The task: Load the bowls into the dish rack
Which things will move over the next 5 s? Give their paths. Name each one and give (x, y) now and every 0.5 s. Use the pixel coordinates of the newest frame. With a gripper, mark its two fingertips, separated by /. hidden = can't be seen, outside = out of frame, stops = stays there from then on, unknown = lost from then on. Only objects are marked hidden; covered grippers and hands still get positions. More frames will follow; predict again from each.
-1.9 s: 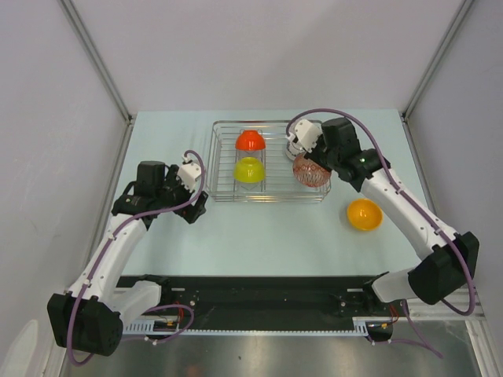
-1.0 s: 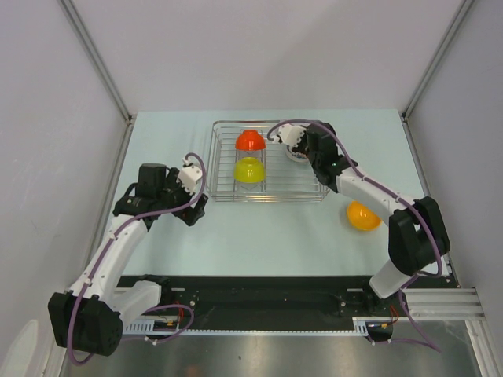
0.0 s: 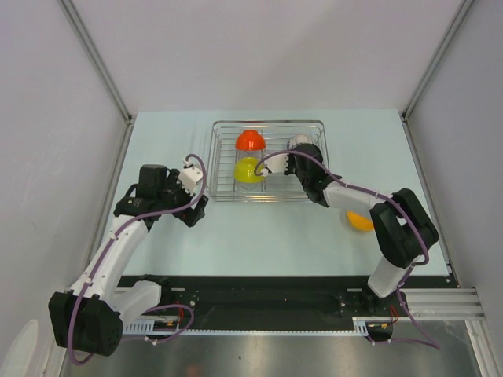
blue patterned bowl with red interior: hidden (302, 160) (302, 164) (303, 167) hidden hidden (305, 183) stops
robot's right gripper: (302, 146)/(302, 146) (300, 148)/(300, 148) (298, 153)/(298, 153) (298, 157)/(298, 157) (300, 163)/(300, 163) (306, 180)/(306, 178) (308, 189)/(307, 186) (301, 175)/(301, 172) (358, 159)/(375, 144) (372, 209)/(393, 201) (374, 215)/(379, 213)

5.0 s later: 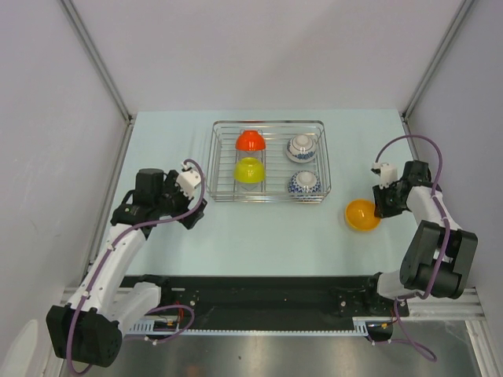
yellow-orange bowl: (362, 215) (367, 208) (341, 165) (301, 149) (286, 145) (282, 148) (281, 151) (283, 155) (284, 158) hidden hidden
robot's right gripper: (375, 214)/(378, 213) (381, 203)/(381, 203) (356, 144)/(356, 144) (305, 132)/(305, 132) (285, 135)/(285, 135) (282, 141)/(282, 141) (281, 144)/(281, 144) (279, 149)/(279, 149) (281, 158)/(280, 154) (281, 172)/(280, 163) (283, 184)/(282, 174)

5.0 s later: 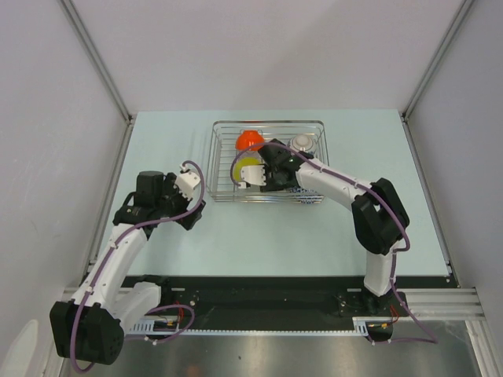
robot's right gripper: (283, 184)/(282, 174) (281, 179)/(281, 169) (278, 177)/(279, 165) (280, 180)/(279, 168) (286, 176)/(289, 161) (272, 163)/(280, 145) (269, 162)/(280, 148) (270, 164)/(280, 154) (271, 162)/(278, 154) stops

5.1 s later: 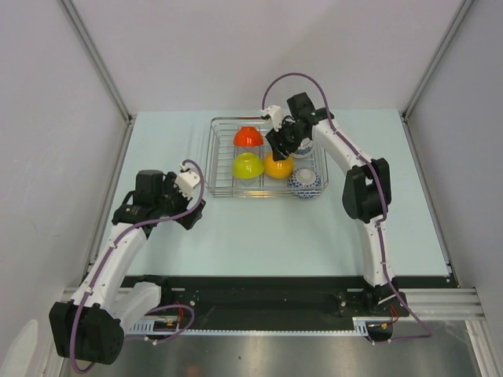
robot's left gripper: (181, 197)/(201, 215) (182, 197)/(201, 215) (182, 196)/(201, 214) (179, 164)/(201, 179) (179, 156)/(202, 170) (179, 158)/(202, 172) (179, 160)/(201, 174) stops
robot's right gripper: (275, 159)/(282, 150) (277, 159)/(284, 150) (278, 161)/(287, 150) (254, 152)/(264, 140) (240, 159)/(250, 149) (240, 162)/(250, 153) (242, 161)/(250, 154) (246, 162)/(255, 154) (246, 162)/(257, 153) (248, 143)/(260, 133) (246, 155)/(259, 142)

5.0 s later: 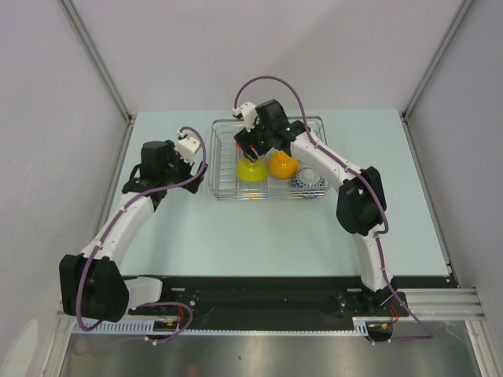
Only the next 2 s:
robot's left gripper: (180, 163)/(203, 178) (180, 165)/(203, 179) (179, 165)/(202, 179) (174, 173)/(197, 188) (163, 190)/(189, 203)
robot's right gripper: (246, 155)/(259, 142) (245, 160)/(258, 146) (263, 141)/(282, 125) (337, 161)/(362, 151) (351, 192)/(376, 182)

